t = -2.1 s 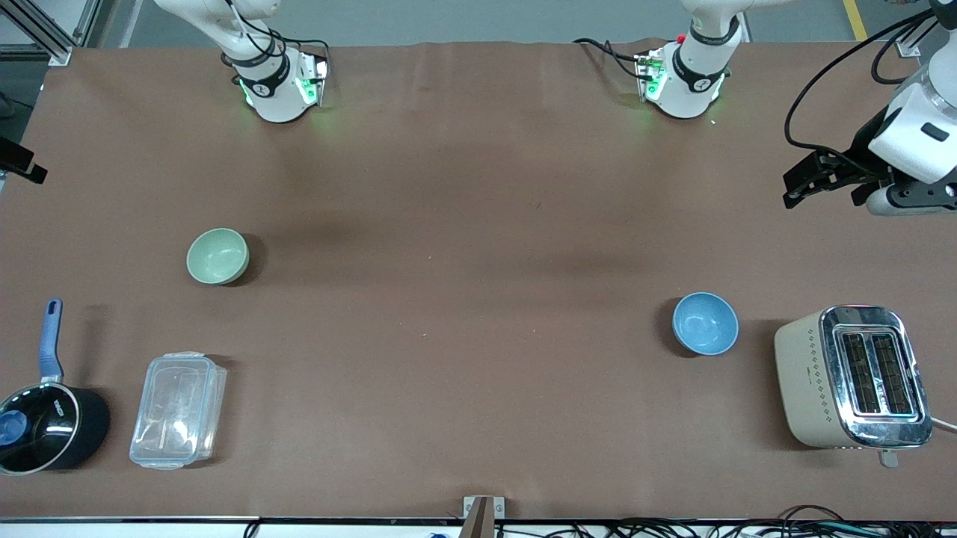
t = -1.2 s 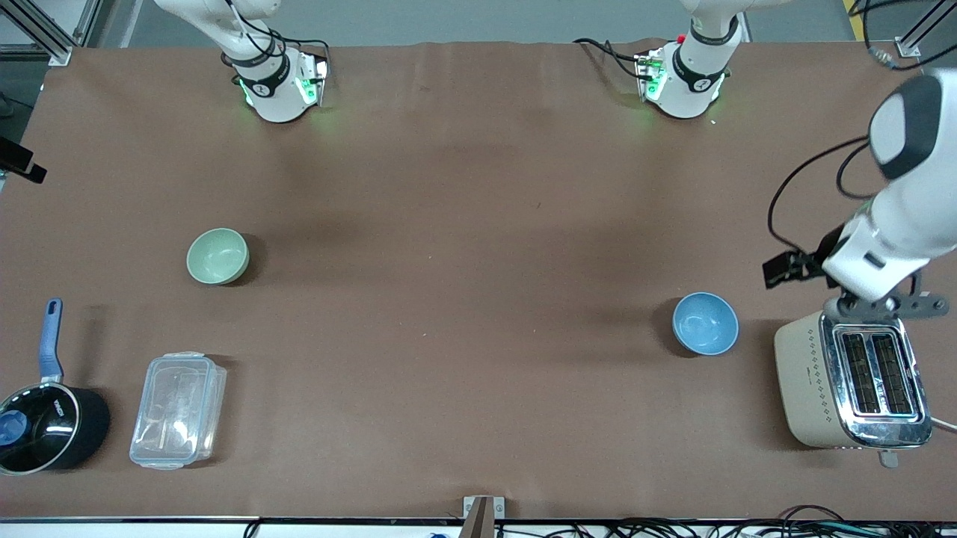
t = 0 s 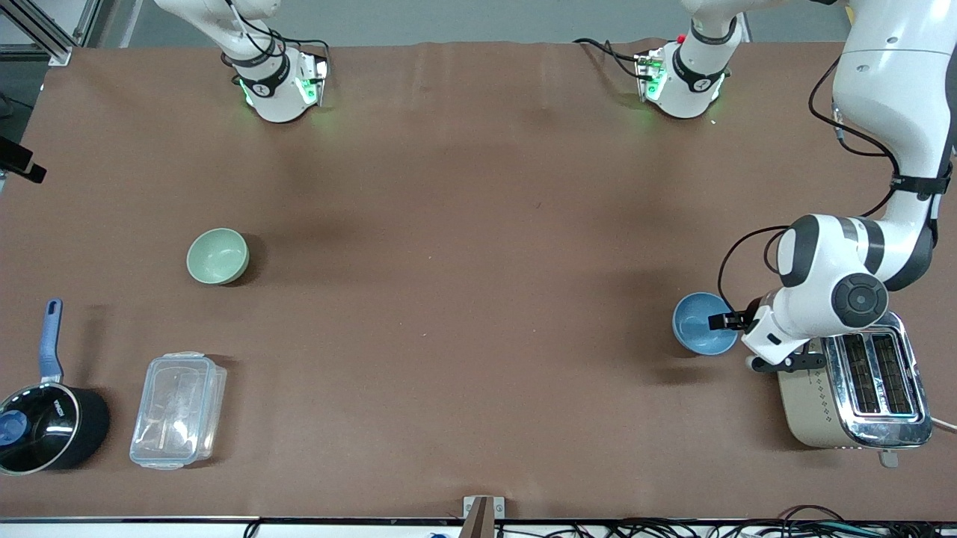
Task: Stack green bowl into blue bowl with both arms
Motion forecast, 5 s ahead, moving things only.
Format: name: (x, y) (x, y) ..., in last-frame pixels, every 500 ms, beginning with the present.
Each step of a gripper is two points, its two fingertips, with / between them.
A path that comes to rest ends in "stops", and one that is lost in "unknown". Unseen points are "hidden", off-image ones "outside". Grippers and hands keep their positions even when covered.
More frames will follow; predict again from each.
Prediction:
blue bowl: (706, 324) (706, 324) (693, 320) (679, 314) (596, 295) (510, 276) (455, 276) (434, 275) stops
robot's left gripper: (716, 325)/(758, 322) (713, 324)/(748, 322) (725, 323)/(730, 323) (710, 314)/(712, 314) (649, 294)/(652, 294) (545, 269)/(547, 269) (484, 275)/(486, 274) (460, 271)/(463, 271) (448, 282)/(478, 279) (540, 321)/(589, 314) (694, 336)/(753, 336)
robot's right gripper: outside/(42, 177) outside/(42, 177) outside/(47, 180) (60, 217)/(111, 223) (120, 241)/(163, 246) (160, 258)/(199, 260) (173, 256)/(209, 258) (183, 248)/(218, 250) (200, 248)/(210, 249) stops

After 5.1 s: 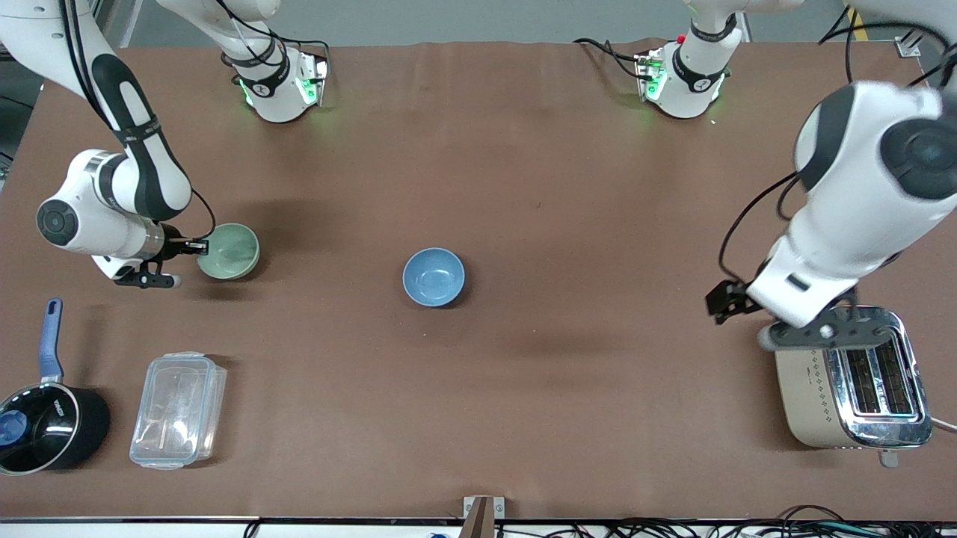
green bowl: (229, 251) (255, 263) (297, 271) (358, 276) (415, 280) (430, 273) stops
robot's left gripper: (717, 320)/(779, 319) (805, 233)/(874, 232) (790, 195)/(859, 196) (811, 158)/(878, 158) (806, 150)/(873, 151) (792, 152)/(858, 155) (792, 152)/(858, 155) (792, 153)/(858, 155) (790, 157)/(855, 160) stops
robot's right gripper: (202, 250)/(204, 250) (206, 255)/(208, 255) (287, 267)/(289, 267) (357, 275)/(358, 275) (389, 272)/(391, 273) (405, 262)/(407, 262) (403, 260)/(409, 262) (397, 259)/(412, 264) (329, 272)/(368, 284) (183, 272)/(227, 287) (97, 242)/(145, 256)

